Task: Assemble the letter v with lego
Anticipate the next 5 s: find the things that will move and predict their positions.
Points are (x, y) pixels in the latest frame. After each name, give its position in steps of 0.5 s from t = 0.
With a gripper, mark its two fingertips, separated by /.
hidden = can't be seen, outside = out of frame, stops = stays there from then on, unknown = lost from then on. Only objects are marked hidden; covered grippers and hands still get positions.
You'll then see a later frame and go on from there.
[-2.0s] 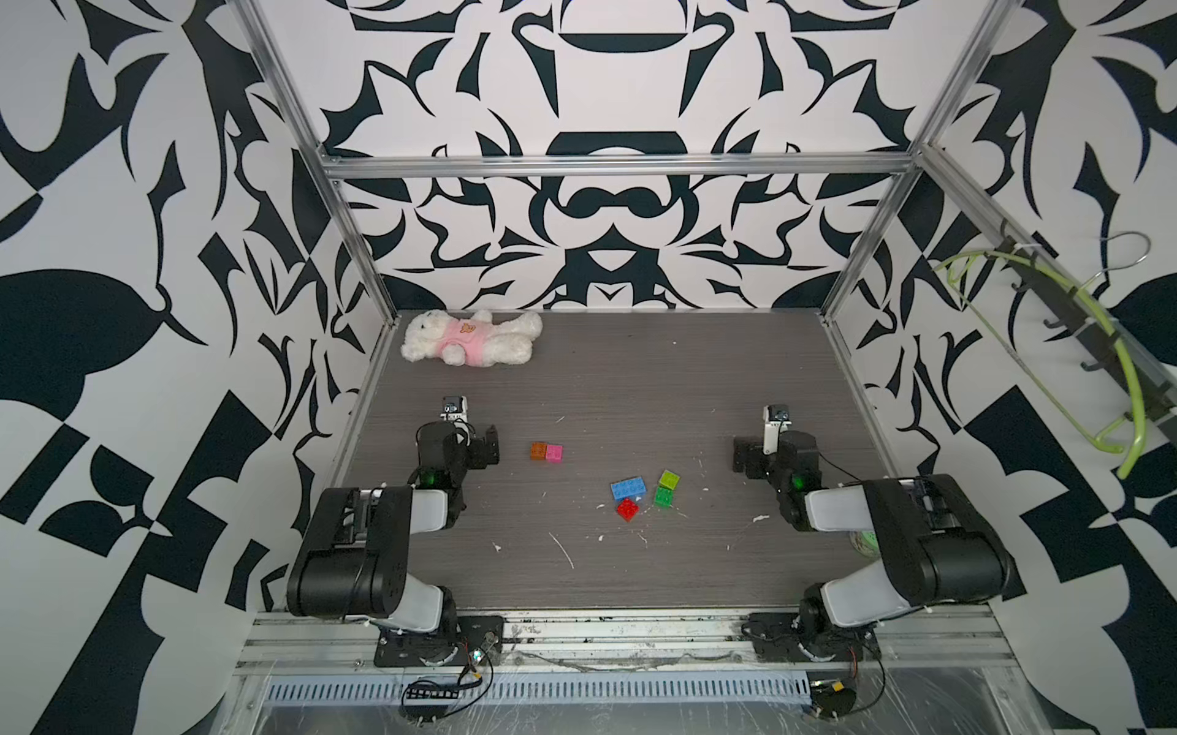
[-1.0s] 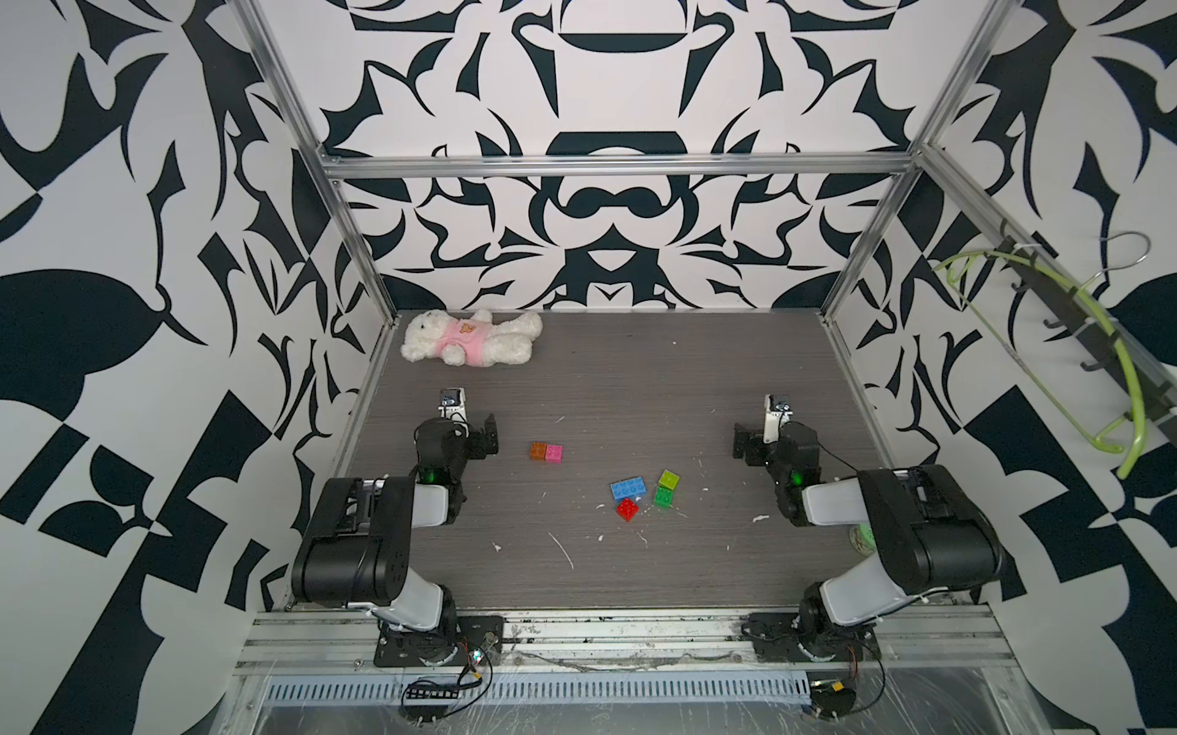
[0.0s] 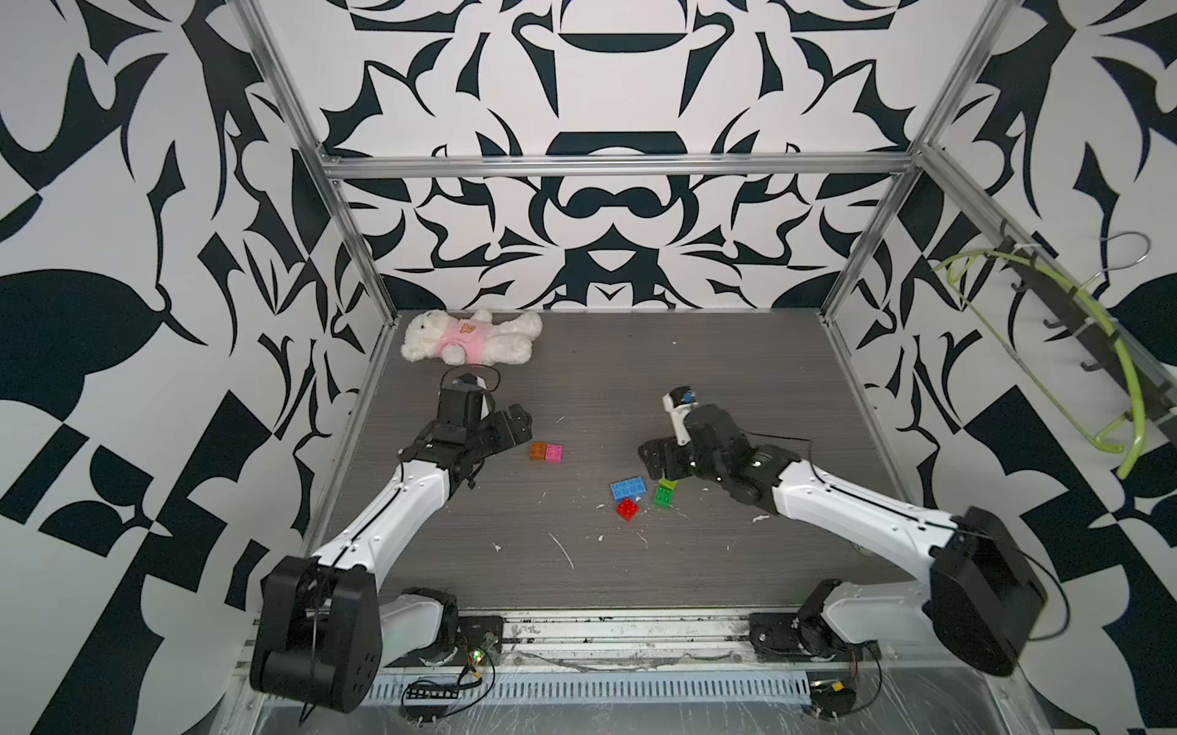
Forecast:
left gripper: (528, 417)/(513, 406) (537, 443)/(526, 419) (539, 447)/(528, 421) (537, 450)/(528, 423) stops
right gripper: (645, 470)/(642, 448) (623, 513)/(609, 483) (612, 505)/(600, 476) (621, 515)/(605, 485) (620, 542)/(603, 512) (594, 513)/(582, 490) (594, 476)/(586, 454) (613, 485)/(609, 459) (629, 494)/(638, 474) (632, 487)/(638, 469) (630, 479)/(634, 459)

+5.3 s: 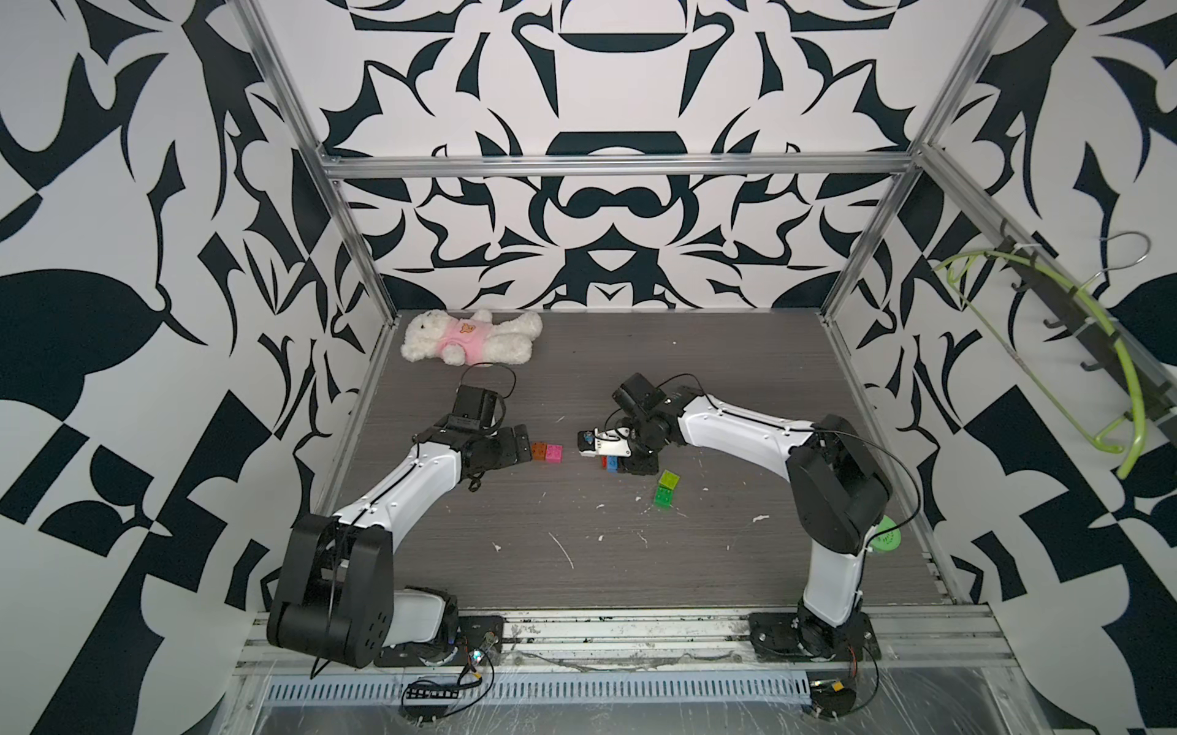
right gripper: (629, 474)/(631, 454) (622, 467)/(620, 448) (618, 463)/(614, 445) (617, 461)/(613, 443) (616, 459)/(612, 441) (616, 459)/(612, 441) (616, 459)/(613, 441) (617, 456)/(615, 438) (618, 454)/(618, 435) (616, 456)/(618, 435) (658, 456)/(640, 437)

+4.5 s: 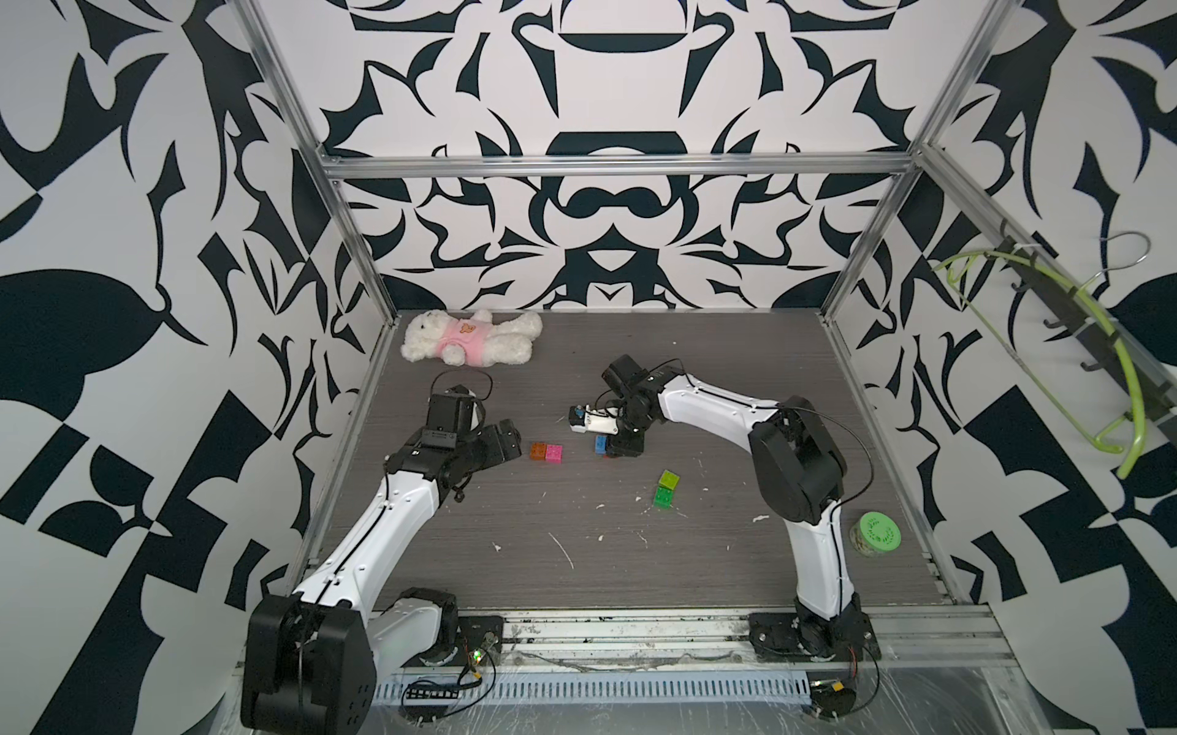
left gripper: (522, 448)/(511, 421) (550, 443)/(542, 419) (577, 442)/(585, 421) (597, 443)/(615, 425) (596, 451)/(609, 433) (600, 451)/(612, 432) (605, 451)/(615, 431) (611, 451)/(620, 431) stops
right gripper: (616, 456)/(618, 435) (660, 458)/(642, 439) (688, 487)/(673, 463) (708, 510)/(695, 482) (706, 512)/(694, 486) (704, 513)/(692, 487) (702, 513)/(689, 487) (701, 513)/(688, 487) (701, 515)/(687, 490) (695, 519)/(683, 496) (676, 508)/(670, 486)

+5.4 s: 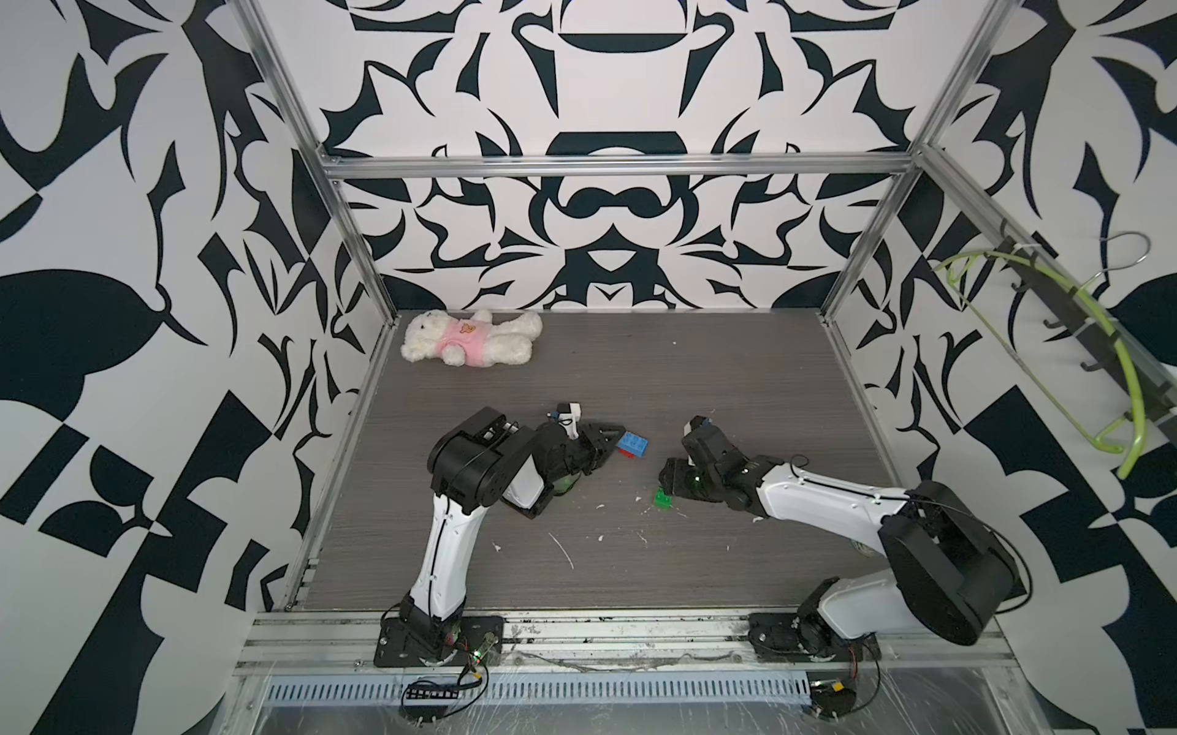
small red lego brick: (629, 448) (623, 454) (616, 459) (613, 460) (611, 461) (610, 461) (609, 461) (607, 459) stops
long blue lego brick: (631, 443) (624, 448) (618, 454) (615, 455) (614, 456) (614, 457) (612, 456) (611, 454) stops
left gripper: (616, 448)/(625, 430) (609, 454)/(618, 435) (601, 459)/(611, 439) (601, 459)/(610, 440) (600, 458)/(609, 441) (599, 459)/(608, 441) (598, 458)/(607, 441) (596, 456)/(605, 438) (594, 454)/(603, 436) stops
right gripper: (666, 494)/(662, 472) (656, 491)/(651, 467) (645, 487)/(640, 461) (640, 478)/(637, 456) (622, 461)/(629, 447) (622, 461)/(628, 446) (620, 459)/(625, 445) (617, 457)/(624, 443) stops

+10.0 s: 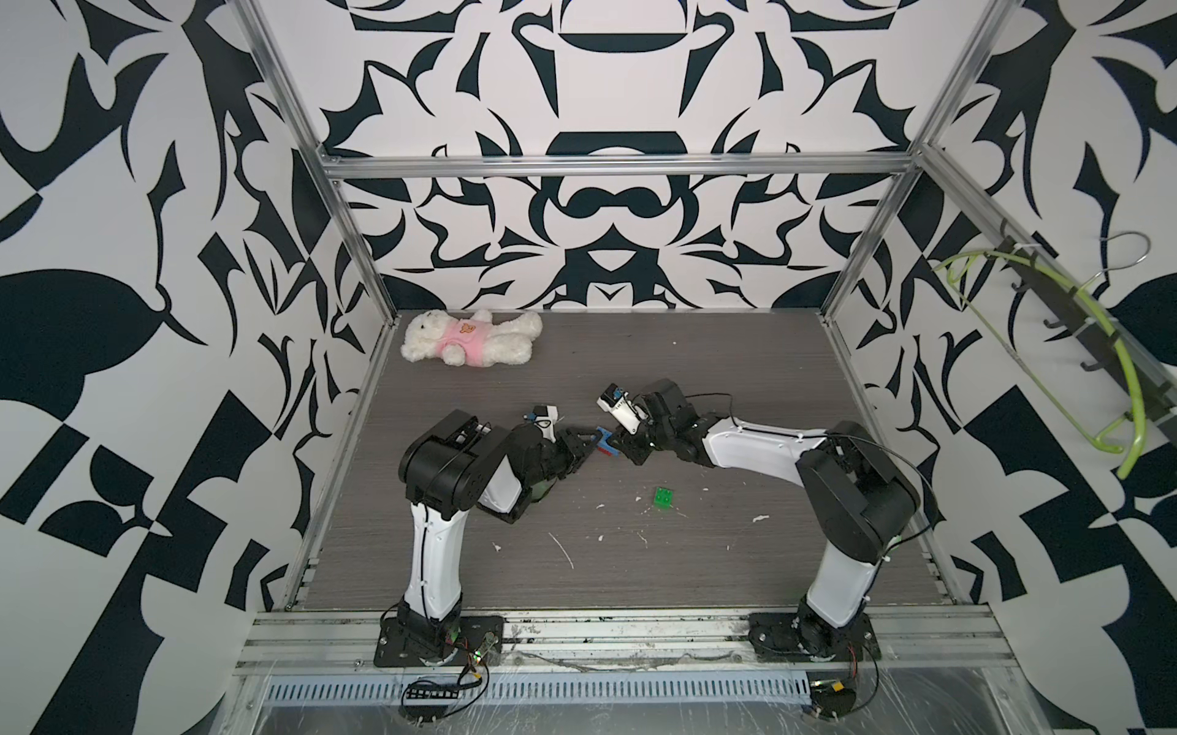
right gripper: (611, 447)/(618, 434) (611, 446)/(618, 434) (611, 445)/(618, 434) (608, 443)/(616, 432) (606, 441)/(614, 430) (603, 439)/(612, 428) (602, 438)/(611, 427) (602, 438)/(611, 427) (607, 447)/(616, 434) (642, 459)/(635, 443) (649, 481)/(640, 459)

